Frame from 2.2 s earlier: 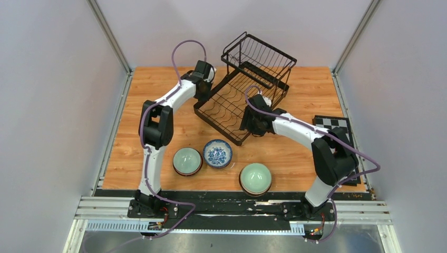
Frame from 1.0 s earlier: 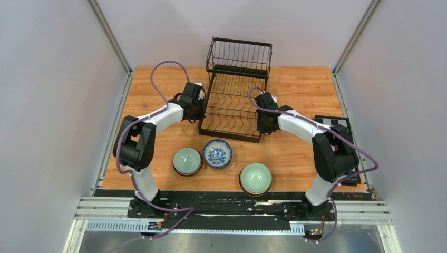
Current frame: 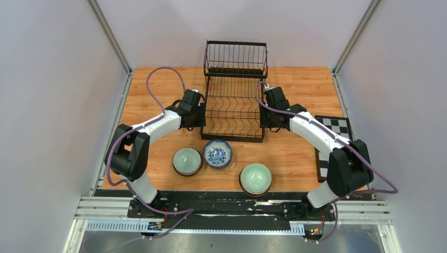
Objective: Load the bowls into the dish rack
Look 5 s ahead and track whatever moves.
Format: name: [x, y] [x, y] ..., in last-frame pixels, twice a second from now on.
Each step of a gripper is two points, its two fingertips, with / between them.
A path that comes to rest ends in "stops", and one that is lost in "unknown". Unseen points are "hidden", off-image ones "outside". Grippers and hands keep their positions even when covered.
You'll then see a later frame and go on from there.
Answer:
pale green bowl: [256, 178] [256, 178] [256, 178] [256, 178] [255, 178] [255, 177] [255, 172] [255, 167] [254, 161] [252, 156] [249, 153]
robot's left gripper: [194, 124]/[204, 123] [186, 118]/[200, 116] [188, 127]/[202, 129] [190, 141]/[202, 146] [191, 143]/[203, 148] [192, 144]/[204, 149] [209, 150]/[220, 157] [228, 160]/[238, 167] [236, 156]/[246, 160] [237, 155]/[244, 156] [240, 152]/[240, 152]
robot's right gripper: [261, 124]/[269, 124] [264, 135]/[274, 134] [263, 162]/[271, 159] [266, 173]/[274, 170] [267, 173]/[270, 172] [268, 171]/[269, 171] [270, 169]/[270, 169] [268, 161]/[269, 161] [268, 157]/[268, 157] [266, 151]/[267, 151] [263, 149]/[263, 148]

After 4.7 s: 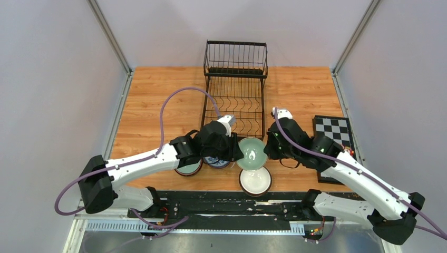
pale green bowl: [251, 154] [247, 152] [241, 150] [235, 145] [230, 140] [230, 138] [232, 137] [233, 136] [235, 136] [238, 133] [243, 123]
robot's left gripper: [238, 154]/[243, 155] [240, 152]/[240, 152] [235, 151]/[235, 151] [229, 142]/[230, 142] [227, 135]/[227, 136] [227, 135]/[228, 135] [229, 132]/[229, 133] [230, 131]/[231, 131] [229, 128]/[232, 129] [220, 129]/[230, 131] [197, 121]/[215, 125]
robot's right gripper: [265, 150]/[266, 150] [262, 148]/[263, 148] [250, 142]/[266, 138] [237, 141]/[253, 136] [230, 142]/[245, 136] [228, 141]/[241, 135] [229, 142]/[242, 135] [232, 141]/[243, 135] [233, 141]/[245, 135] [235, 135]/[248, 129] [237, 123]/[254, 118]

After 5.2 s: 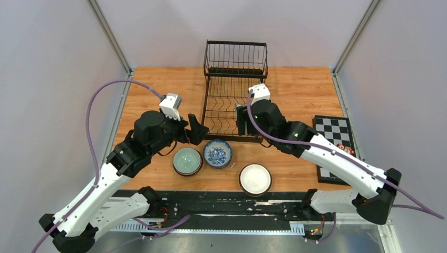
pale green bowl: [246, 119] [247, 148] [246, 152] [245, 152] [245, 152] [245, 152] [247, 158] [246, 159] [246, 153] [247, 145] [237, 142]
white bowl with dark rim: [256, 180] [256, 185] [257, 189] stops
robot's left gripper: [189, 122]/[208, 128] [179, 127]/[199, 134] [176, 127]/[196, 135] [176, 128]/[197, 135] [177, 129]/[197, 136] [177, 129]/[198, 137] [177, 129]/[198, 137] [177, 129]/[198, 137] [180, 131]/[200, 139] [193, 134]/[210, 141] [208, 140]/[225, 147]
robot's right gripper: [238, 121]/[254, 117] [248, 110]/[249, 110] [247, 109]/[247, 109] [245, 118]/[251, 117] [247, 138]/[265, 136] [248, 146]/[264, 147] [250, 155]/[261, 156] [253, 161]/[259, 161] [256, 159]/[256, 159] [259, 145]/[260, 145] [249, 137]/[250, 137]

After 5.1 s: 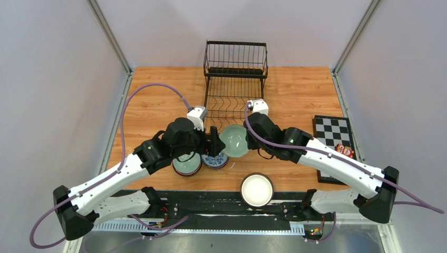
robot's left gripper: [208, 139]/[225, 145] [213, 138]/[224, 140] [221, 139]/[222, 139] [225, 142]/[226, 142] [227, 139]/[227, 139] [229, 136]/[229, 136] [230, 134]/[231, 134] [231, 133]/[231, 133] stops
robot's right gripper: [247, 137]/[248, 137] [243, 137]/[244, 137] [241, 135]/[242, 135] [234, 140]/[248, 135] [233, 148]/[252, 139] [232, 148]/[248, 139] [229, 149]/[244, 137] [230, 150]/[244, 136] [229, 147]/[242, 134] [230, 141]/[241, 131] [231, 140]/[242, 131]

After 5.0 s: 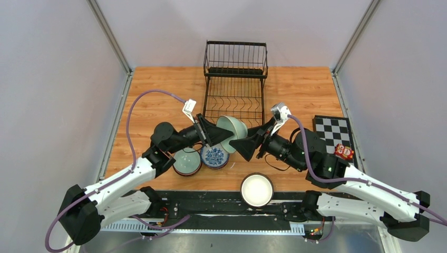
pale green bowl: [232, 134] [236, 125] [242, 111] [247, 104] [245, 102] [246, 102] hidden hidden hidden hidden hidden
robot's left gripper: [231, 130]/[233, 132] [231, 130]/[235, 132] [232, 120]/[237, 119] [228, 111]/[233, 106] [227, 110]/[233, 105] [225, 113]/[232, 108] [206, 106]/[217, 104] [183, 113]/[198, 115] [176, 120]/[192, 123] stops
robot's right gripper: [231, 140]/[242, 131] [229, 134]/[243, 126] [235, 116]/[250, 111] [242, 106]/[256, 104] [239, 104]/[253, 103] [240, 103]/[254, 102] [244, 105]/[259, 102] [246, 108]/[261, 104] [244, 106]/[259, 102] [243, 104]/[257, 100] [243, 102]/[257, 98]

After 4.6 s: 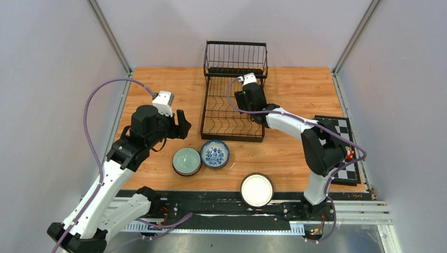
robot's right gripper: [243, 104]/[257, 100] [243, 101]/[257, 97] [243, 101]/[257, 97] [243, 101]/[258, 98] [244, 100]/[262, 97] [247, 101]/[266, 98] [251, 122]/[268, 118] [253, 164]/[268, 157] [262, 185]/[277, 177] [264, 185]/[270, 182] [267, 184]/[268, 184]

